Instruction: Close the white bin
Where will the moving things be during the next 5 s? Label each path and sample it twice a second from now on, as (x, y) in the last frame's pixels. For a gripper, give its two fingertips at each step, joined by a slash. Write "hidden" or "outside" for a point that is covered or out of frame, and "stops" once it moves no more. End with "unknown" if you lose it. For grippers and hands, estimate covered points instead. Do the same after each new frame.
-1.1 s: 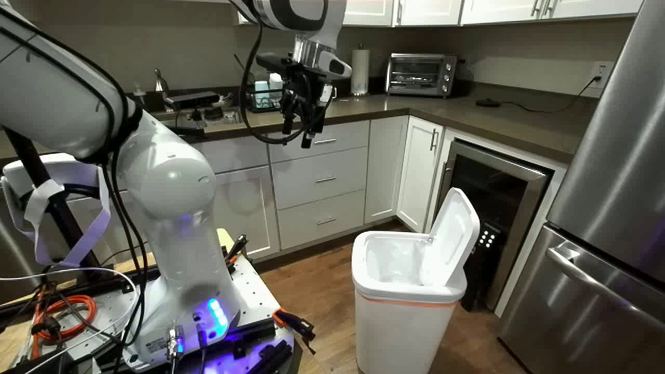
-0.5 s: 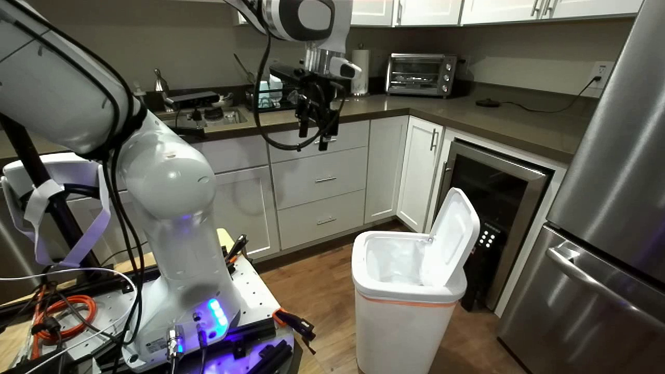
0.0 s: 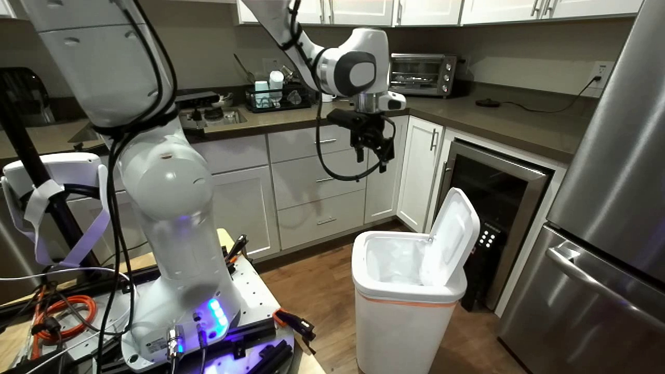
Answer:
white bin lid: (452, 237) (452, 237) (452, 237) (452, 237) (452, 237) (446, 238) (437, 239) (428, 240) (423, 247) (418, 254) (414, 261)
black robot gripper: (361, 162)/(382, 172) (411, 171)/(429, 179) (444, 176)/(458, 186) (466, 184)/(475, 195) (470, 193)/(476, 206) (460, 203)/(464, 215) (444, 213)/(447, 224) (429, 223)/(429, 233) (412, 234)/(413, 243) (394, 246)/(396, 254) (378, 256)/(381, 263)

